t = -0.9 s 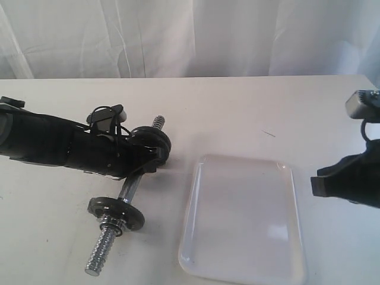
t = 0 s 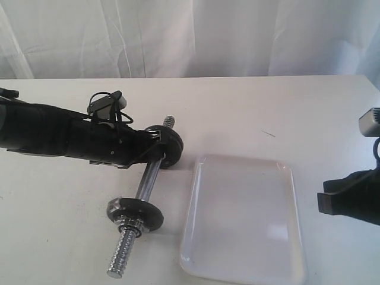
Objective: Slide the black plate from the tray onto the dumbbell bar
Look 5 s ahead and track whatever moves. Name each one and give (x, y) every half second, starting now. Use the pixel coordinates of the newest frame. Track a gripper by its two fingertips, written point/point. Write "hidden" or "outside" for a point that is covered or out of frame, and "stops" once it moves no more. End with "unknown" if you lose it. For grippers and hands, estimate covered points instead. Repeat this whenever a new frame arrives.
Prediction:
robot's left gripper: (147, 160)/(163, 153) (148, 160)/(162, 154) (150, 160)/(163, 154) (150, 160)/(163, 154) (150, 160)/(164, 154) (150, 160)/(164, 154) (150, 161)/(169, 153) (150, 159)/(171, 149) (142, 129)/(157, 124) (97, 118)/(100, 119) (58, 98)/(61, 98)
robot's right gripper: (327, 192)/(327, 192) (327, 192)/(327, 192) (327, 191)/(327, 191) (327, 191)/(327, 191) (327, 191)/(327, 191) (327, 191)/(327, 191) (327, 192)/(327, 192) (326, 192)/(326, 192) (326, 193)/(326, 193) (332, 182)/(332, 182) (331, 183)/(331, 183)

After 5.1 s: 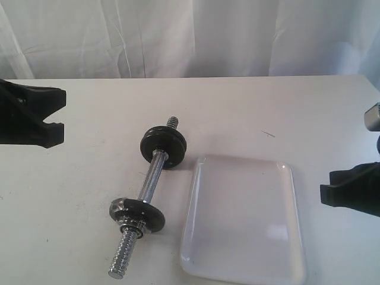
robot's left gripper: (58, 97)/(60, 98) (53, 94)/(55, 95) (53, 94)/(55, 95) (53, 94)/(55, 95) (53, 94)/(55, 95) outside outside outside outside stops
robot's right gripper: (333, 182)/(334, 182) outside outside outside outside stops

